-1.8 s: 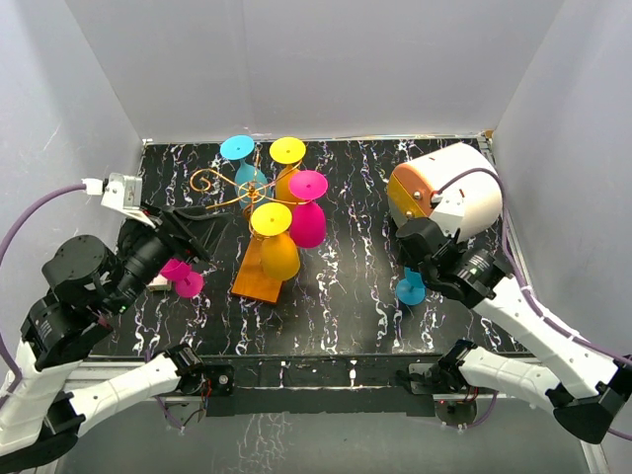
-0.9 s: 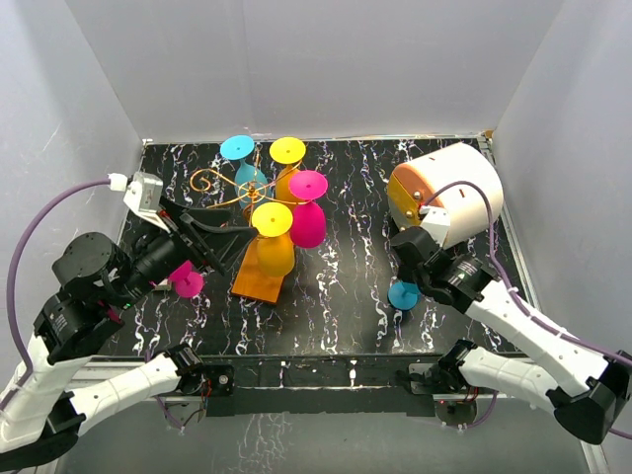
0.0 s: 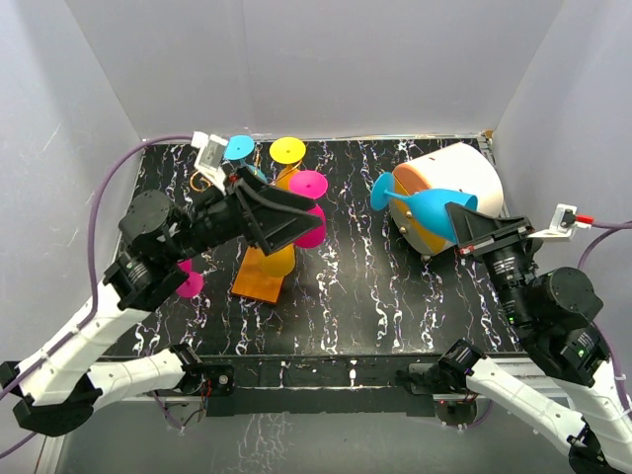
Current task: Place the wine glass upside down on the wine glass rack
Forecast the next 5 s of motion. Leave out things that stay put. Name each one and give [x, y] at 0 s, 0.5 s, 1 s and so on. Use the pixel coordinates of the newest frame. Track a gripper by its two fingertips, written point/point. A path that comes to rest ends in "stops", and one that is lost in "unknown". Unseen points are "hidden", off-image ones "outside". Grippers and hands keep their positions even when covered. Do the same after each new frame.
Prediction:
blue wine glass: [431, 209] [443, 181] [441, 173] [437, 171] [429, 168] [426, 175] [412, 205] [399, 225] [400, 236] [407, 235] [416, 234]
robot's left gripper: [315, 201]/[322, 215] [373, 184]/[381, 174] [406, 170]/[415, 160] [404, 155]/[412, 146] [405, 139]/[406, 138] [406, 137]/[407, 137] [408, 187]/[409, 188] [410, 215]/[411, 217] [411, 226]/[411, 228] [409, 230]/[410, 234] [397, 224]/[403, 244]
robot's right gripper: [449, 202]/[450, 203] [472, 179]/[472, 180] [468, 171]/[467, 173] [468, 171]/[466, 173] [452, 178]/[451, 179] [445, 191]/[446, 196] [458, 219]/[467, 226] [452, 210]/[457, 217] [429, 209]/[433, 217] [417, 218]/[418, 220] [439, 216]/[439, 218]

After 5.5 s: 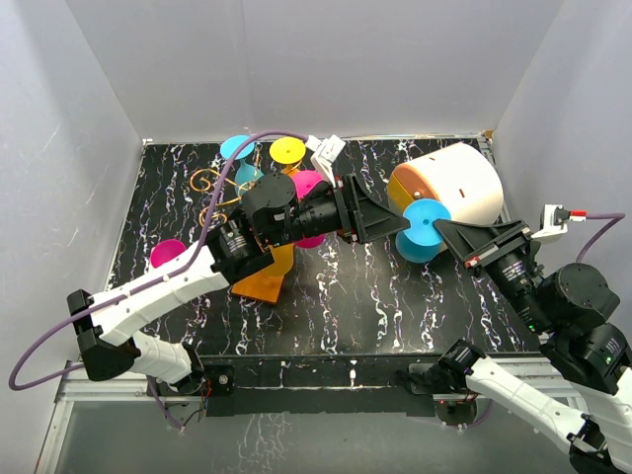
blue wine glass: [422, 232] [414, 201] [404, 166] [347, 106] [244, 85] [169, 123] [164, 183] [178, 205] [198, 209] [209, 204] [206, 193]
robot's left gripper: [398, 220]/[409, 222] [409, 222]/[412, 222] [417, 208]/[417, 208] [342, 91]/[342, 91] [240, 59]/[241, 59] [169, 101]/[169, 101] [158, 156]/[158, 155] [171, 192]/[171, 191] [196, 196]/[196, 195] [208, 184]/[208, 184] [203, 170]/[204, 170]
robot's right gripper: [436, 219]/[436, 221] [428, 221]/[428, 222] [427, 214]/[430, 223] [457, 214]/[458, 222] [459, 215]/[460, 223] [460, 215]/[461, 224] [459, 216]/[461, 226] [453, 216]/[458, 227] [437, 216]/[444, 228] stops

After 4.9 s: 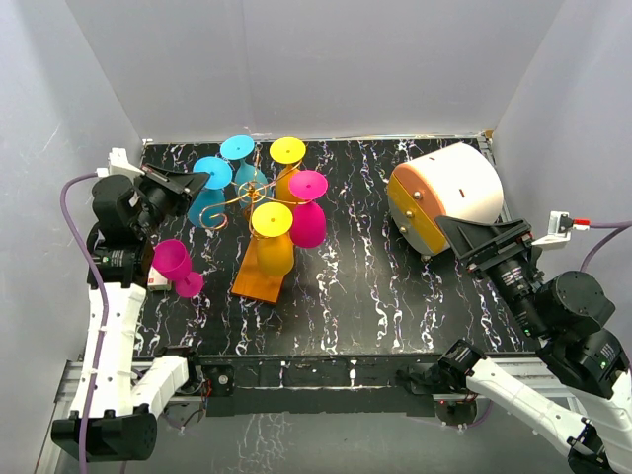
blue wine glass: [208, 195] [199, 188] [192, 190] [192, 196] [192, 203] [199, 209] [208, 208] stops
robot's left gripper: [206, 174]/[206, 174] [199, 167]/[199, 166] [193, 169]/[193, 168] [195, 177]/[195, 177] [196, 184]/[197, 183] [196, 192]/[197, 190] [186, 197]/[192, 191] [145, 198]/[161, 188] [154, 250]/[165, 243] [147, 259]/[160, 250] [141, 263]/[148, 256]
robot's right gripper: [438, 216]/[446, 228] [438, 217]/[445, 230] [442, 220]/[448, 233] [439, 221]/[444, 234] [433, 221]/[439, 234] [430, 222]/[437, 235] [425, 220]/[432, 233] [426, 219]/[434, 232] [421, 218]/[431, 232] stops

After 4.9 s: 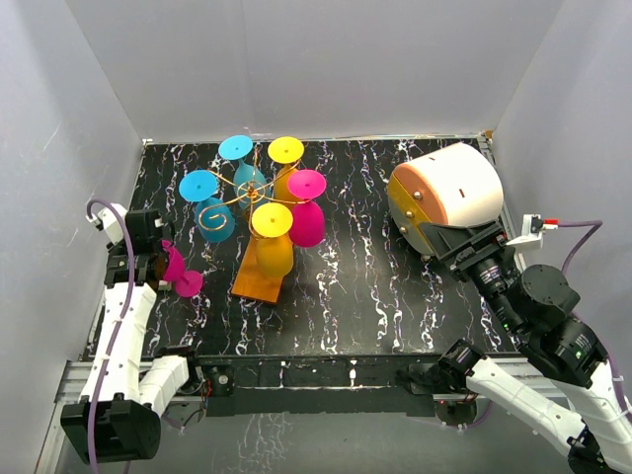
pink wine glass: [172, 268] [177, 266] [174, 262] [146, 242] [117, 221] [84, 199] [100, 172] [141, 167] [166, 169] [175, 176] [180, 183]
robot's left gripper: [141, 263]/[148, 257] [142, 264]/[151, 257] [142, 268]/[153, 259] [154, 270]/[155, 269] [124, 248]/[125, 247] [57, 219]/[58, 219] [64, 192]/[65, 191] [102, 183]/[102, 183] [124, 180]/[125, 180] [135, 185]/[136, 185] [135, 196]/[139, 196]
robot's right gripper: [421, 223]/[432, 237] [421, 223]/[432, 237] [420, 223]/[431, 236] [419, 222]/[430, 235] [389, 203]/[403, 215] [320, 169]/[332, 175] [238, 169]/[243, 176] [218, 146]/[218, 164] [204, 146]/[204, 163] [200, 148]/[199, 155] [199, 150]/[199, 156]

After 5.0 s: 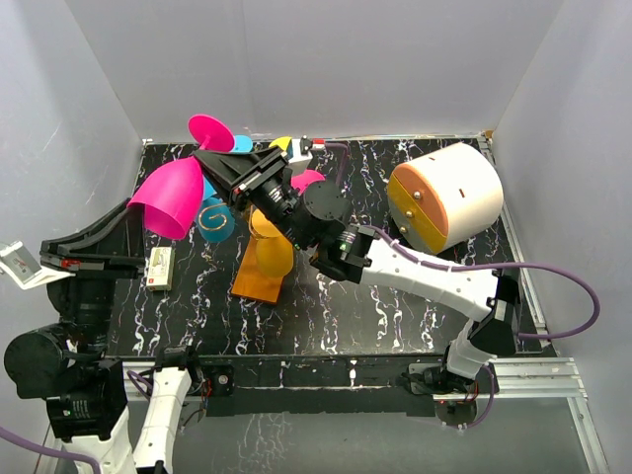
pink wine glass: [181, 184] [195, 181] [209, 185] [214, 210] [189, 240] [179, 236] [173, 237] [172, 224] [167, 235] [186, 240] [213, 241]
robot's left gripper: [134, 197]/[139, 197] [123, 223]/[137, 223] [87, 231]/[104, 230] [165, 172]/[169, 166] [157, 191]/[151, 186] [152, 203]/[151, 189] [153, 202]/[153, 193] [148, 197]/[148, 196] [134, 204]/[134, 203] [181, 223]/[181, 222] [219, 216]/[219, 216]
robot's right gripper: [199, 151]/[199, 157] [209, 147]/[210, 151] [234, 149]/[235, 151] [231, 177]/[233, 175] [194, 219]/[198, 213] [181, 220]/[186, 214] [169, 224]/[174, 217] [170, 222]/[179, 211] [209, 245]/[225, 218] [271, 243]/[286, 225] [302, 247]/[315, 232]

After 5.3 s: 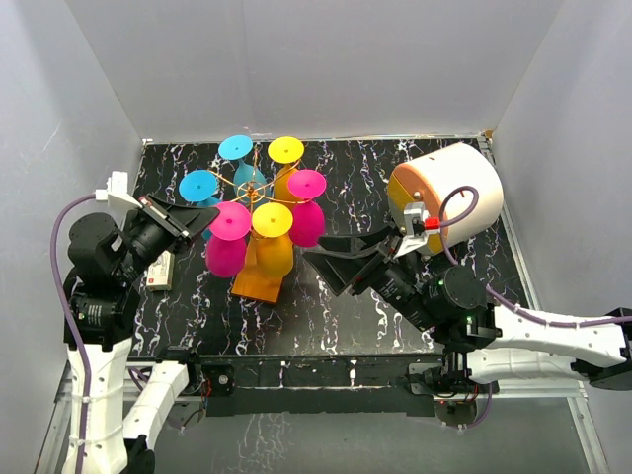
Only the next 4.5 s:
pink wine glass: [227, 242] [229, 234] [221, 232] [211, 234] [207, 240] [210, 243] [215, 244] [221, 247] stops
robot's left gripper: [218, 209]/[218, 208] [216, 199]/[217, 198] [209, 199]/[209, 199] [197, 204]/[197, 203] [194, 211]/[194, 210] [199, 215]/[199, 214] [203, 215]/[204, 213] [199, 225]/[206, 216] [182, 241]/[207, 223] [138, 259]/[177, 250]
robot's right gripper: [307, 249]/[320, 236] [325, 249]/[334, 237] [319, 255]/[328, 242] [315, 253]/[325, 240] [311, 254]/[322, 240] [308, 255]/[320, 241] [307, 255]/[319, 241] [303, 256]/[316, 242] [309, 258]/[326, 248] [387, 247]/[413, 246]

